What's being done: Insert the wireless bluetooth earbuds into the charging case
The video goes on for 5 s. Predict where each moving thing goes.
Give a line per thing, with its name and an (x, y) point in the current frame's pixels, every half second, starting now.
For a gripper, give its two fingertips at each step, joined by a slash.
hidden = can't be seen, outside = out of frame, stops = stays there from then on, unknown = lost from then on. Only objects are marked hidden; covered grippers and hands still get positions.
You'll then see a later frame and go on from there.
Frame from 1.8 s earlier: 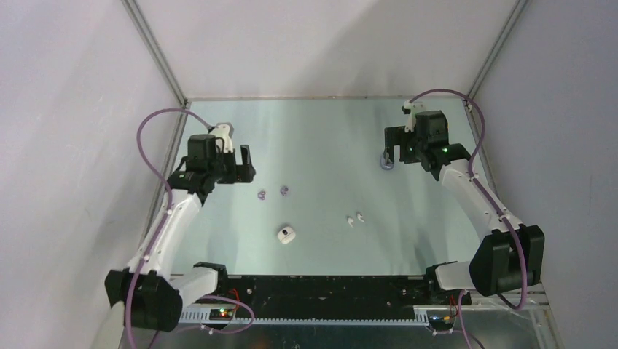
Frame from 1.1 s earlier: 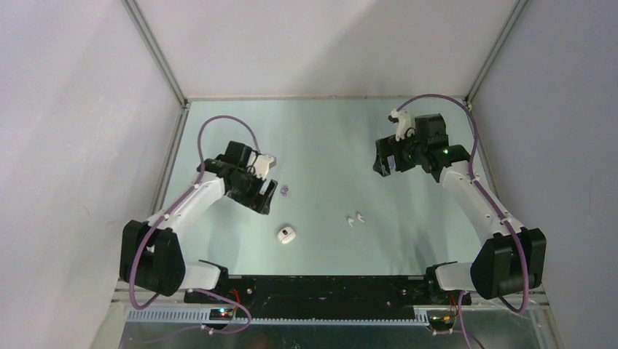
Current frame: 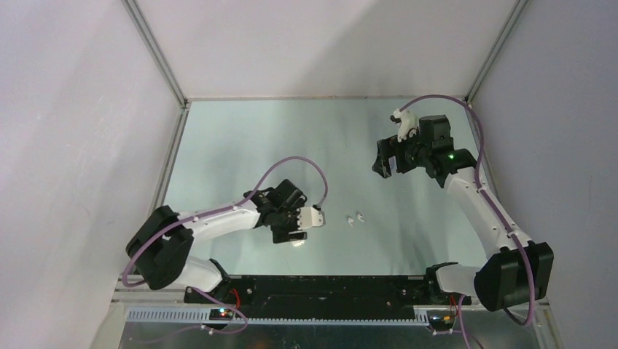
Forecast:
white charging case: (295, 238) hidden hidden hidden hidden hidden hidden hidden hidden (335, 109) (322, 107)
robot's left gripper: (287, 218)/(288, 238) (307, 212)/(305, 238) (313, 221)/(307, 238) (311, 222)/(306, 239) (311, 222)/(308, 233) (308, 155)/(310, 167) (308, 141)/(312, 153) (310, 137)/(314, 149) (304, 125)/(314, 147) (290, 96)/(300, 105) (314, 109)/(314, 116)
robot's right gripper: (374, 168)/(396, 158) (375, 175)/(396, 166) (378, 174)/(400, 166) (378, 174)/(400, 166) (379, 173)/(401, 166) (357, 153)/(374, 151) (319, 140)/(330, 137) (314, 143)/(320, 141) (317, 140)/(318, 140) (340, 113)/(340, 111) (327, 112)/(327, 109)

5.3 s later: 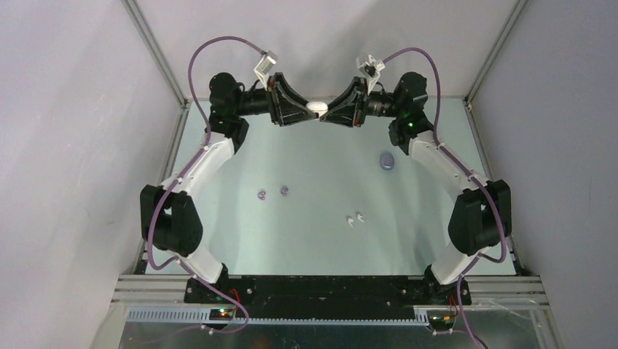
white charging case: (317, 109) (316, 108) (314, 116) (308, 129) (306, 130) (307, 127) (315, 117) stops
robot's left gripper: (317, 108)/(317, 115) (317, 111)/(317, 114) (314, 119)/(315, 122) (307, 130)/(308, 135) (307, 130)/(308, 136) (308, 130)/(310, 135) (306, 124)/(311, 138) (313, 116)/(315, 128) (315, 117)/(316, 124) stops
robot's right gripper: (320, 116)/(320, 112) (318, 115)/(319, 111) (338, 111)/(340, 102) (322, 129)/(324, 117) (313, 135)/(313, 123) (311, 132)/(311, 127) (322, 116)/(323, 112) (321, 116)/(322, 112) (320, 116)/(320, 112) (319, 116)/(319, 112) (316, 111)/(318, 103)

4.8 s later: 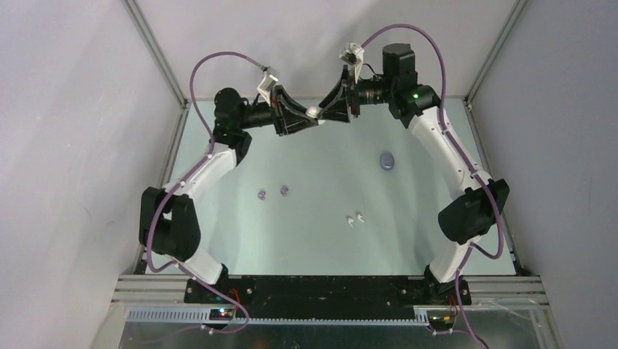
white charging case: (315, 115) (316, 112) (317, 108) (310, 88) (299, 94) (293, 114) (286, 119) stops
robot's left gripper: (318, 117)/(318, 121) (318, 116)/(319, 119) (320, 118)/(320, 122) (313, 92)/(315, 95) (303, 101)/(306, 105) (293, 118)/(295, 122) (288, 124)/(291, 126) stops
robot's right gripper: (317, 116)/(319, 107) (316, 108)/(320, 100) (322, 94)/(328, 86) (363, 95)/(370, 86) (362, 188)/(362, 184) (356, 205)/(355, 201) (353, 217)/(351, 211) (351, 220)/(349, 214) stops

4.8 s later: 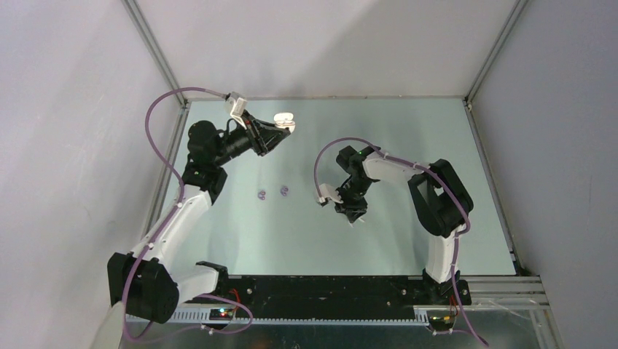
white charging case: (284, 122) (283, 121) (285, 119) (302, 106) (311, 105) stops
white earbud: (350, 221) (350, 220) (349, 204) (330, 127) hidden hidden hidden hidden hidden hidden hidden
robot's left gripper: (285, 128)/(288, 130) (284, 127)/(288, 129) (286, 124)/(289, 126) (306, 109)/(308, 113) (316, 111)/(319, 116) stops
robot's right gripper: (350, 222)/(348, 217) (351, 223)/(349, 218) (350, 205)/(349, 202) (337, 115)/(339, 111) (317, 104)/(318, 100) (315, 103)/(316, 99) (311, 107)/(311, 103) (312, 105)/(313, 102) (311, 108)/(311, 104) (315, 119)/(317, 100) (317, 122)/(320, 101)

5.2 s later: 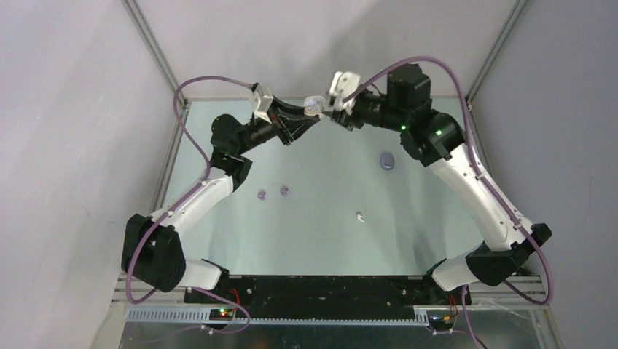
white earbud: (314, 108) (315, 112) (315, 113) (315, 113) (314, 113) (313, 116) (308, 125) hidden hidden hidden hidden
robot's right gripper: (323, 111)/(328, 94) (326, 103)/(329, 99) (320, 109)/(324, 104) (318, 109)/(321, 105) (317, 109)/(319, 106) (314, 115)/(315, 112) (310, 118)/(311, 114) (312, 106)/(313, 103) stops

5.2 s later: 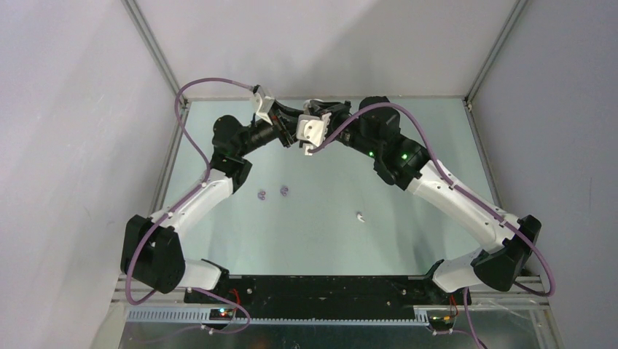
white charging case: (313, 109) (313, 109) (313, 109) (310, 108) (300, 107) (291, 111) (285, 117) (284, 120) (283, 120) (287, 117) (303, 108)
white earbud: hidden hidden hidden hidden (301, 108) (292, 113) (286, 119) (285, 121) (284, 121) (288, 119) (304, 110)
white earbud: (360, 217) (360, 217) (360, 217) (360, 217) (360, 217) (360, 217) (360, 217) (360, 217) (360, 217) (360, 202) (361, 143)
robot's left gripper: (316, 115)/(318, 119) (315, 115)/(318, 119) (315, 115)/(318, 119) (315, 114)/(317, 118) (301, 112)/(304, 116) (292, 117)/(295, 120) (285, 123)/(289, 126) (284, 125)/(288, 128) (284, 125)/(288, 128) (284, 124)/(287, 128) (299, 114)/(302, 117)
robot's right gripper: (308, 107)/(309, 103) (307, 112)/(308, 108) (307, 115)/(308, 104) (315, 111)/(320, 93) (360, 166)/(363, 159) (358, 205)/(360, 201) (350, 211)/(354, 207) (355, 216)/(359, 211) (356, 218)/(360, 214) (359, 216)/(359, 216) (367, 148)/(367, 148)

